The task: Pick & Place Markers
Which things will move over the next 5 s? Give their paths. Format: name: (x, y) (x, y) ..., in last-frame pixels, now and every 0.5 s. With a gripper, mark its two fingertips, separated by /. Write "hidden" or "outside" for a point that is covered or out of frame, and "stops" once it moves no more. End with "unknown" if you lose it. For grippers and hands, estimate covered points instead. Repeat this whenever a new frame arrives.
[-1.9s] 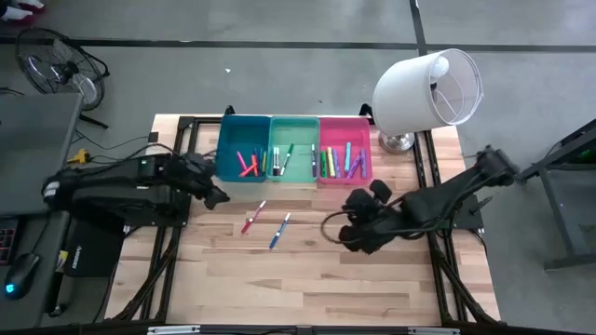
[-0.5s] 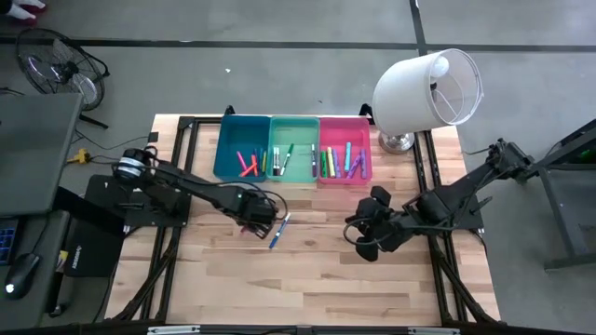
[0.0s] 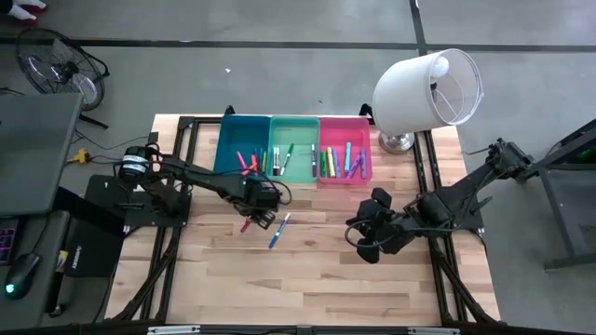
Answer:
pink and white marker: (253, 217) (253, 217) (253, 217) (253, 217) (252, 217) (256, 217) (276, 208) (290, 173) (297, 169) (304, 165) (308, 163)
robot's left gripper: (249, 211)/(255, 215) (249, 214)/(255, 218) (249, 215)/(255, 220) (251, 217)/(254, 219) (252, 219)/(253, 219) (255, 218)/(255, 218) (279, 210)/(280, 211) (289, 166)/(289, 166) (297, 151)/(297, 151) (299, 153)/(301, 153) (300, 158)/(302, 158)

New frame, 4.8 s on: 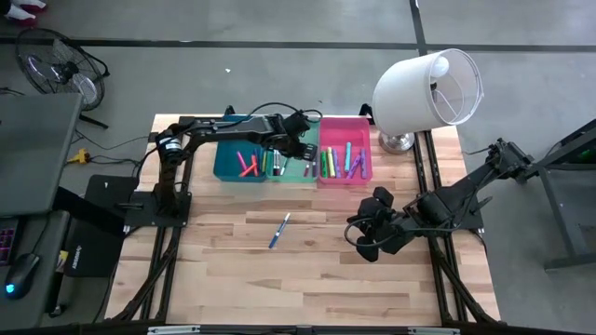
blue and white marker: (279, 231) (279, 231) (279, 231) (279, 231) (279, 231) (279, 231) (279, 231) (280, 231) (280, 232) (279, 230) (288, 210)
robot's left gripper: (300, 155)/(302, 155) (294, 149)/(296, 151) (274, 177)/(282, 184) (275, 195)/(284, 203) (276, 212)/(285, 221) (278, 217)/(287, 225) (278, 225)/(286, 233) (280, 228)/(285, 233) (283, 231)/(283, 231) (283, 227)/(283, 227) (289, 208)/(289, 208)

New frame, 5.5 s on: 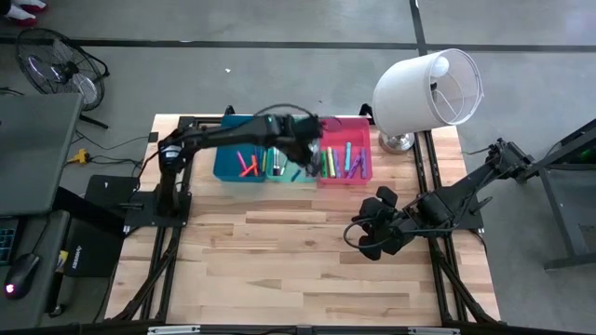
blue and white marker: (304, 166) (298, 151) (298, 158) hidden hidden (305, 163) stops
robot's left gripper: (307, 162)/(307, 162) (299, 141)/(299, 141) (299, 148)/(305, 149) (300, 150)/(306, 154) (308, 169)/(312, 175) (294, 191)/(297, 196) (269, 193)/(269, 199) (246, 185)/(245, 190) (236, 188)/(233, 193) stops
robot's right gripper: (353, 222)/(353, 222) (352, 218)/(352, 218) (355, 217)/(355, 217) (358, 215)/(358, 215) (369, 213)/(369, 213) (380, 199)/(380, 199) (383, 181)/(383, 181) (386, 174)/(386, 174) (382, 171)/(382, 171) (373, 167)/(373, 167) (383, 165)/(383, 165)

